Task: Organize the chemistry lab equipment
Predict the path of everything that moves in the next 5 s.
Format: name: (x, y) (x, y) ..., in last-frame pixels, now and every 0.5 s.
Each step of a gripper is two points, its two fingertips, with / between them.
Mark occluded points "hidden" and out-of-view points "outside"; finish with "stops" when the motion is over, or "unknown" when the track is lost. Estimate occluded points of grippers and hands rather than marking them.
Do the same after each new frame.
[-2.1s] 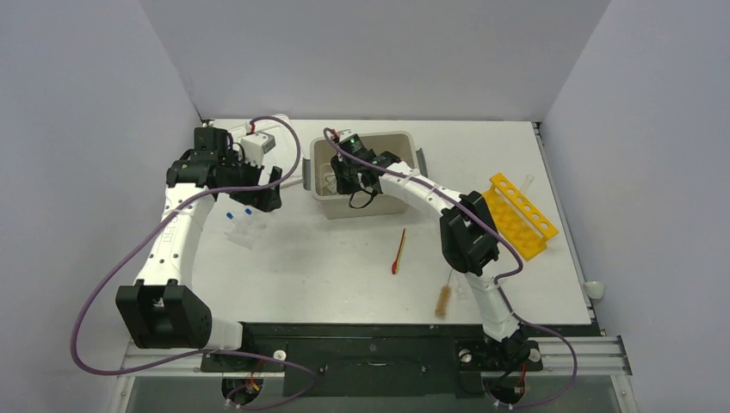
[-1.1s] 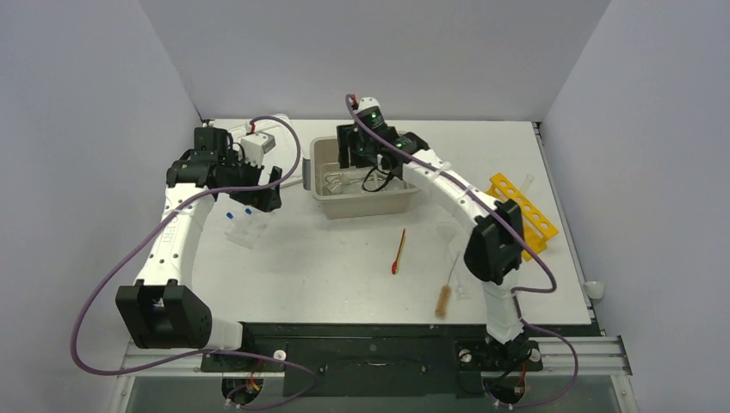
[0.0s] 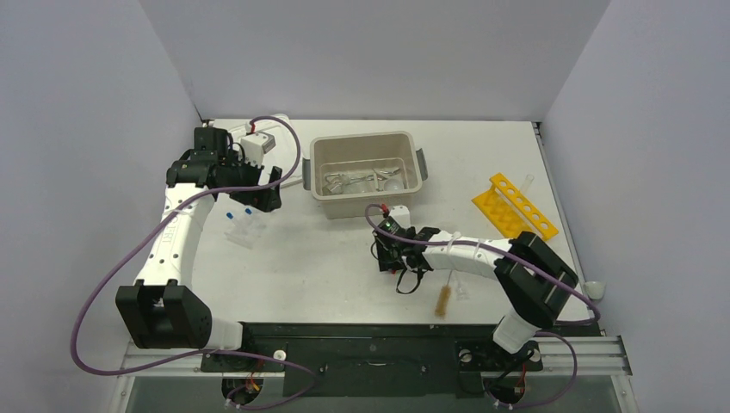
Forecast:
red-tipped spatula: hidden hidden hidden (360, 200) (366, 181) stops
clear round dish: (448, 234) (448, 234) (448, 234) hidden (448, 234) hidden hidden hidden hidden hidden (399, 177)
robot's right gripper: (384, 263)/(402, 260) (390, 260)/(393, 260) (393, 259)/(395, 258) (368, 193)/(370, 192) (370, 180)/(385, 169) (416, 185)/(444, 181) (437, 233)/(464, 233) (435, 237)/(452, 237) (437, 235)/(440, 235) (438, 200)/(442, 201) (399, 154)/(402, 154)

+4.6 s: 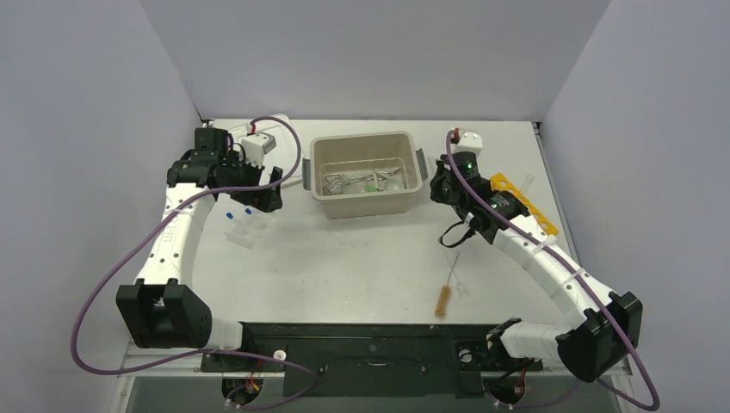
test tube brush: (447, 287) (447, 287) (447, 287) (447, 287) (447, 287) (440, 280) (431, 270) (423, 261) (397, 275) (390, 276) (390, 276)
clear plastic pipette: (453, 272) (453, 272) (453, 272) (453, 272) (453, 272) (447, 266) (440, 258) (433, 250) hidden hidden hidden
robot's right gripper: (432, 182)/(436, 183) (392, 160)/(395, 160) (391, 169)/(414, 168) (436, 235)/(457, 236) (444, 266)/(460, 269) (444, 269)/(448, 270) (437, 259)/(440, 260) (429, 240)/(432, 240) (399, 257)/(407, 256) (399, 257)/(412, 255) (404, 267)/(412, 265)

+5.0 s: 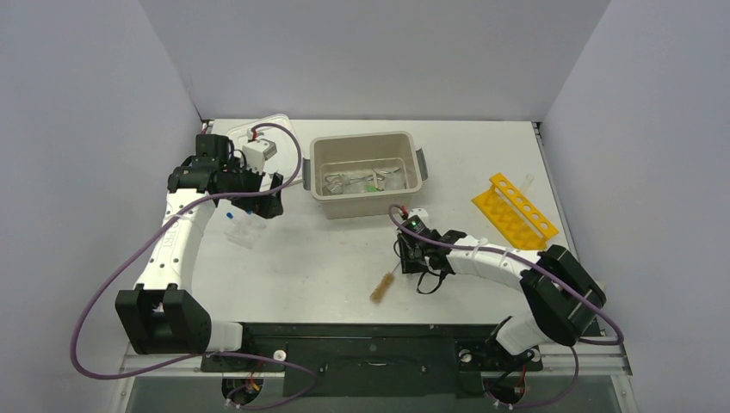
robot's right gripper: (404, 267)/(412, 265) (405, 264)/(408, 263) (409, 220)/(412, 219) (390, 162)/(393, 160) (372, 181)/(373, 178) (369, 184)/(372, 180) (372, 184)/(377, 177) (384, 160)/(416, 154) (394, 243)/(414, 245) (388, 260)/(404, 262) (394, 259)/(396, 259)

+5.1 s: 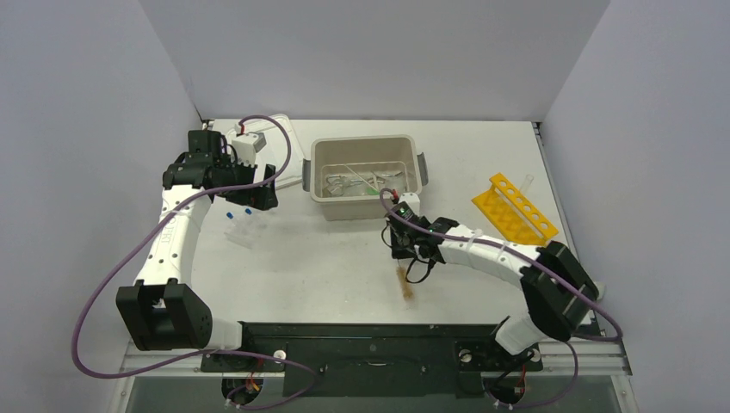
beige plastic bin: (365, 177) (365, 177) (366, 178) (369, 181) (375, 191) (380, 201) (382, 206) stops
red-tipped spatula: (367, 188) (367, 188) (367, 189) hidden hidden hidden (391, 219) stops
test tube brush: (401, 270) (398, 164) hidden hidden hidden hidden (386, 222) stops
clear round dish: (394, 187) (394, 187) hidden hidden hidden hidden (415, 227) stops
clear plastic pipette: (359, 178) (359, 178) (359, 179) (362, 183) (370, 195) (375, 205) (379, 211) stops
robot's left gripper: (247, 194)/(277, 202) (247, 193)/(277, 201) (249, 192)/(278, 201) (261, 183)/(289, 192) (276, 180)/(303, 190) (273, 171)/(300, 183) (275, 179)/(297, 197) (286, 174)/(306, 193) (295, 176)/(309, 188) (301, 183)/(301, 184) (301, 180)/(302, 181)
robot's right gripper: (394, 250)/(396, 250) (382, 139)/(384, 137) (373, 156)/(375, 154) (379, 192)/(381, 191) (381, 214)/(383, 213) (386, 206)/(404, 201) (389, 169)/(414, 163) (392, 171)/(416, 165) (396, 169)/(416, 165) (397, 171)/(412, 167) (401, 177)/(414, 174)

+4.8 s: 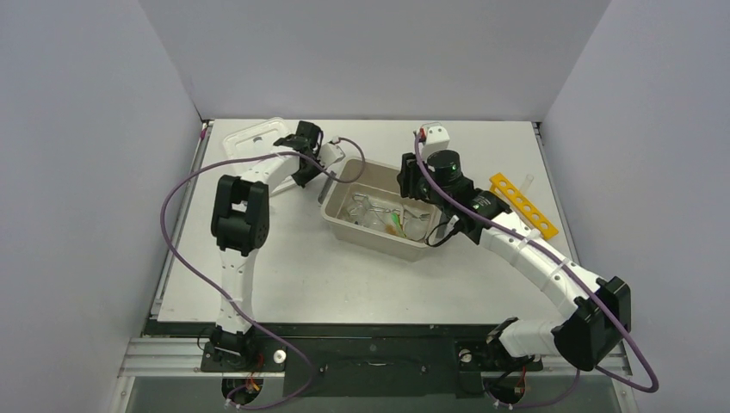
white bin lid: (261, 157) (269, 155) (277, 139) (287, 115) (321, 116) (362, 140) (395, 168) (426, 196) (400, 189) (365, 175) (354, 182)
robot's left gripper: (301, 182)/(302, 183) (298, 175)/(299, 176) (306, 159)/(307, 160) (308, 135)/(309, 137) (317, 131)/(318, 133) (336, 174)/(336, 177) (383, 171)/(384, 172) (429, 183)/(429, 184) (424, 161)/(425, 161) (374, 143)/(375, 143) (328, 141)/(329, 140)
robot's right gripper: (399, 176)/(413, 174) (404, 178)/(417, 175) (408, 179)/(421, 176) (422, 173)/(437, 170) (439, 151)/(470, 142) (439, 142)/(463, 132) (499, 135)/(530, 139) (484, 145)/(513, 148) (486, 147)/(515, 152) (478, 152)/(507, 156) (458, 157)/(487, 159)

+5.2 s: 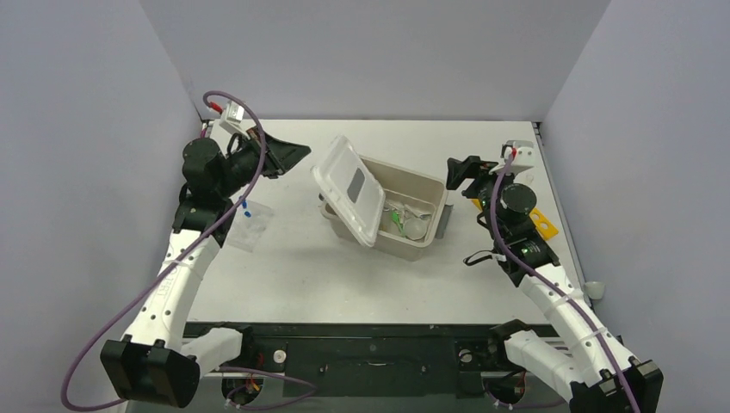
white bin lid: (349, 191) (363, 273) (363, 327) (363, 327) (363, 327) (364, 328) (366, 330) (367, 332) (376, 312) (377, 292) (371, 290)
clear round dish: (415, 228) (415, 228) (415, 228) (415, 228) (415, 228) (415, 228) (415, 228) (415, 228) (415, 228) (420, 217) (422, 212)
robot's left gripper: (308, 147)/(309, 147) (294, 168)/(299, 168) (302, 229)/(311, 245) (306, 267)/(301, 294) (315, 283)/(301, 305) (321, 302)/(306, 325) (333, 309)/(319, 332) (346, 312)/(334, 334) (357, 290)/(356, 293) (353, 268)/(353, 271) (342, 272)/(341, 274)
robot's right gripper: (450, 159)/(480, 161) (434, 161)/(463, 161) (399, 220)/(422, 213) (398, 291)/(420, 290) (398, 308)/(417, 314) (398, 310)/(420, 320) (392, 312)/(412, 323) (389, 312)/(409, 321) (391, 303)/(411, 311) (405, 259)/(429, 262) (422, 229)/(450, 229)

